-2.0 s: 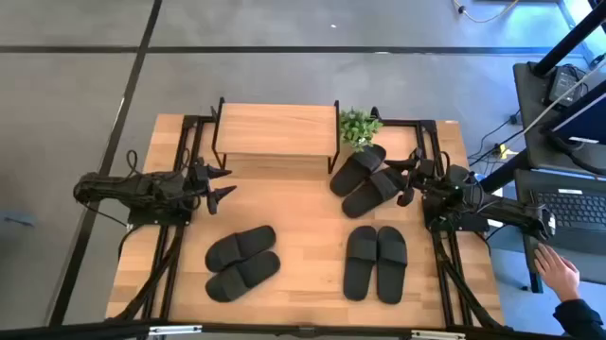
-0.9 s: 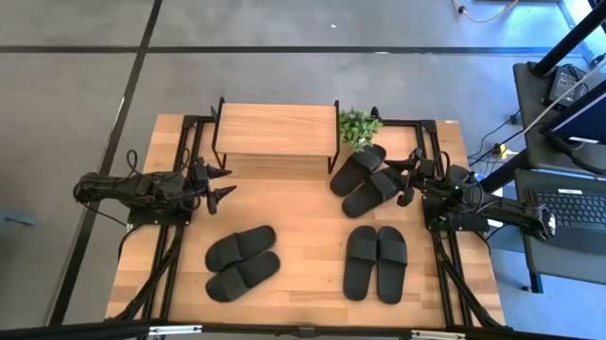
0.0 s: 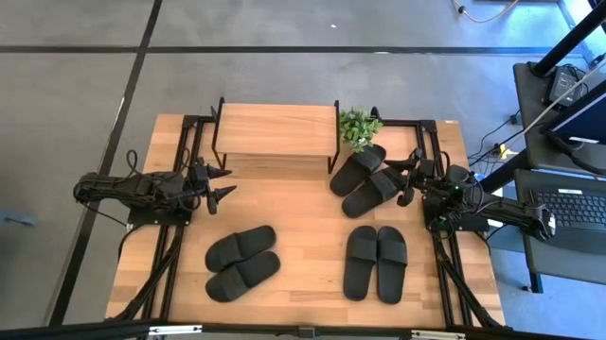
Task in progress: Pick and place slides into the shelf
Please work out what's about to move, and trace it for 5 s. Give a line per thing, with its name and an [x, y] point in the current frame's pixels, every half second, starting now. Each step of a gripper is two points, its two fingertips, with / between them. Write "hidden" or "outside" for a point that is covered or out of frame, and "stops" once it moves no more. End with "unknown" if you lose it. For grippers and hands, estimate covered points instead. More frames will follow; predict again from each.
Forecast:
robot's right gripper: [382, 169]/[384, 162] [383, 168]/[385, 161] [386, 160]/[390, 153] [391, 155]/[398, 142] [390, 147]/[398, 129] [375, 156]/[388, 143] [369, 188]/[382, 175] [375, 198]/[388, 185] [378, 195]/[388, 185] [383, 191]/[384, 189] [382, 192]/[382, 192]

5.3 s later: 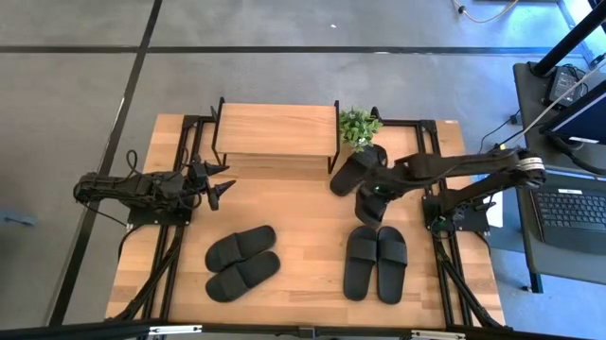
black slide sandal: [372, 190] [353, 163] [333, 137] [317, 116] [318, 117] [318, 121] [318, 125] stops
robot's right gripper: [375, 195]/[376, 195] [345, 149]/[345, 149] [329, 97]/[329, 97] [321, 102]/[322, 102] [325, 101]/[325, 101] [322, 104]/[323, 104] [321, 110]/[322, 110] [321, 113]/[321, 112] [320, 116]/[322, 110] [321, 119]/[324, 109] [319, 123]/[323, 112]

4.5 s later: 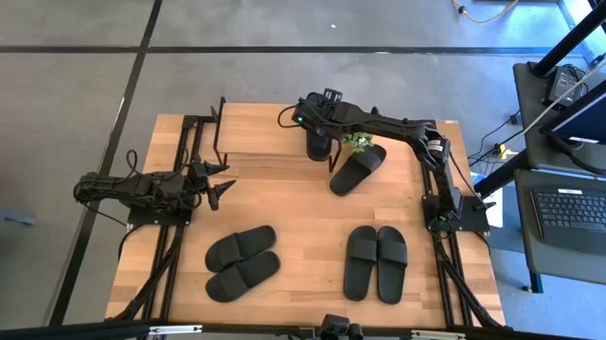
robot's right gripper: [321, 119]/[324, 109] [319, 123]/[323, 112] [314, 121]/[318, 110] [341, 134]/[347, 122] [359, 161]/[365, 152] [358, 175]/[364, 166] [362, 176]/[369, 168] [365, 174]/[371, 165] [366, 169]/[371, 160] [367, 163]/[373, 155] [367, 162]/[371, 155]

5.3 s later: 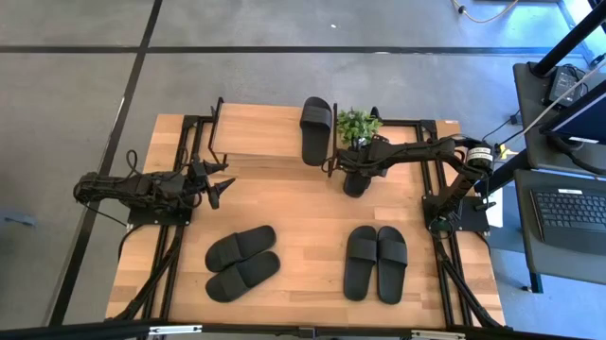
black slide sandal: [365, 168] [365, 170] [357, 176] [335, 154] [305, 120] [288, 121] [286, 126] stops
robot's right gripper: [368, 160]/[370, 157] [371, 164]/[371, 164] [362, 178]/[362, 178] [340, 132]/[340, 132] [308, 89]/[308, 89] [290, 103]/[290, 103] [290, 111]/[290, 111] [290, 114]/[290, 114] [289, 117]/[290, 113] [287, 123]/[289, 113] [295, 146]/[297, 135]

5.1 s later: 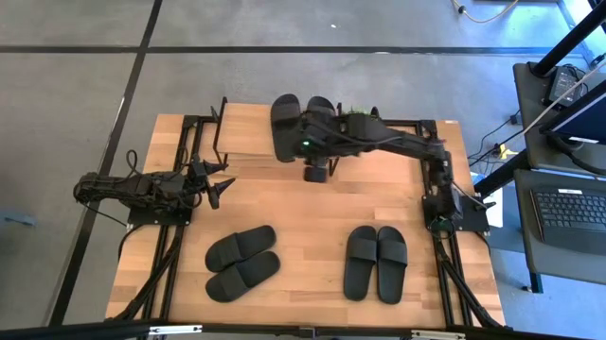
black slide sandal: [391, 264] [391, 264] [391, 264] [391, 264] [392, 264] [388, 245] [355, 220] [325, 204] [322, 197] [319, 190] [318, 188]
robot's right gripper: [305, 155]/[306, 143] [352, 198]/[352, 186] [386, 257]/[385, 246] [392, 262]/[393, 252] [398, 250]/[398, 248] [406, 234]/[406, 234] [349, 199]/[349, 199] [328, 179]/[328, 179] [319, 176]/[319, 175] stops

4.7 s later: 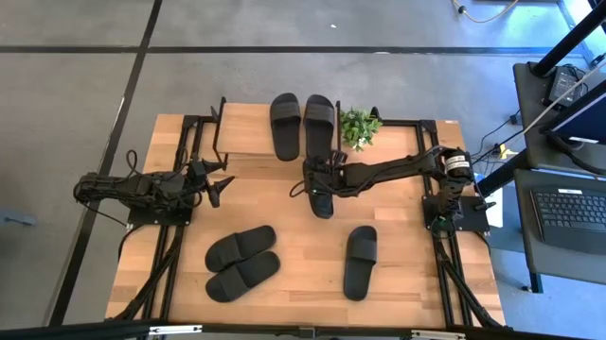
robot's left gripper: [228, 164]/[235, 177] [228, 164]/[235, 177] [228, 164]/[235, 177] [228, 164]/[235, 177] [228, 164]/[235, 177] [230, 168]/[236, 180] [239, 178]/[241, 191] [262, 192]/[263, 207] [294, 216]/[295, 232] [310, 237]/[310, 253] [304, 230]/[305, 245]
robot's right gripper: [321, 173]/[322, 172] [321, 176]/[321, 174] [319, 181]/[322, 175] [318, 190]/[320, 184] [311, 186]/[314, 180] [310, 204]/[312, 197] [323, 203]/[324, 196] [350, 198]/[351, 191] [371, 192]/[372, 185] [380, 192]/[380, 185] [380, 189]/[381, 183]

